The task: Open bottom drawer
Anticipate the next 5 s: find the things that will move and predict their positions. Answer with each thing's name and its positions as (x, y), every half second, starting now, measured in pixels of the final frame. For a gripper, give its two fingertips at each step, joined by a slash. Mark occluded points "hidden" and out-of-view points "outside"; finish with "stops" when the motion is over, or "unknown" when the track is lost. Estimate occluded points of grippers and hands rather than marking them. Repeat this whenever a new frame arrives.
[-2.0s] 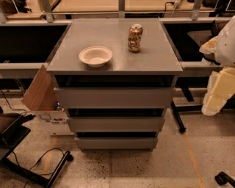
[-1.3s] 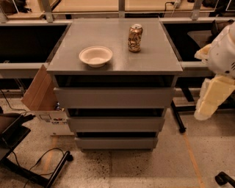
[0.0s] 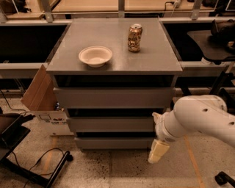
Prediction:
white robot gripper with yellow fingers: (153, 114)/(151, 162) (152, 113)/(149, 159) (148, 116)/(145, 160) (140, 123)/(140, 161) (134, 129)/(136, 161) (134, 130)/(135, 163) (134, 132)/(136, 166) (137, 132)/(139, 165) (138, 131)/(140, 163) stops

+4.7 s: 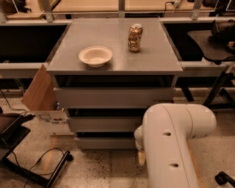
grey drawer: (116, 140) (116, 140) (116, 140) (116, 140) (116, 140) (116, 140) (116, 140) (116, 142) (116, 145) stops
white robot gripper with yellow fingers: (139, 133)/(142, 165) (139, 132)/(141, 164) (138, 132)/(141, 163) (138, 132)/(140, 162) (137, 132)/(139, 160) (137, 134)/(139, 159) (137, 135)/(138, 157) (137, 142)/(138, 151) (138, 147)/(139, 153) (138, 148)/(139, 154) (138, 150)/(139, 156)

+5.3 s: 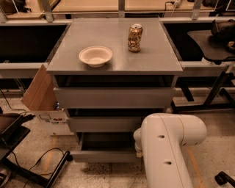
grey drawer: (116, 147) (116, 147) (116, 147) (116, 147) (116, 147) (116, 149) (116, 154) (116, 155) (116, 156) (116, 157) (116, 159)
white robot gripper with yellow fingers: (138, 150)/(139, 156) (138, 150)/(139, 156) (138, 150)/(139, 157) (138, 144)/(139, 164) (139, 143)/(140, 169) (141, 151)/(142, 171) (144, 165)/(145, 174) (144, 167)/(145, 176) (145, 169)/(146, 177) (146, 172)/(146, 179) (147, 176)/(147, 183)

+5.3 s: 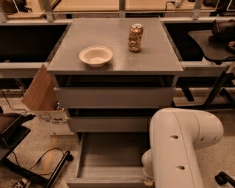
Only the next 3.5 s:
white robot gripper with yellow fingers: (147, 178)/(148, 185) (147, 182)/(148, 187) (148, 184)/(149, 187) (148, 185)/(149, 187) (147, 185)/(148, 187) (145, 185)/(146, 187) (144, 182)/(146, 187) (144, 177)/(146, 187)

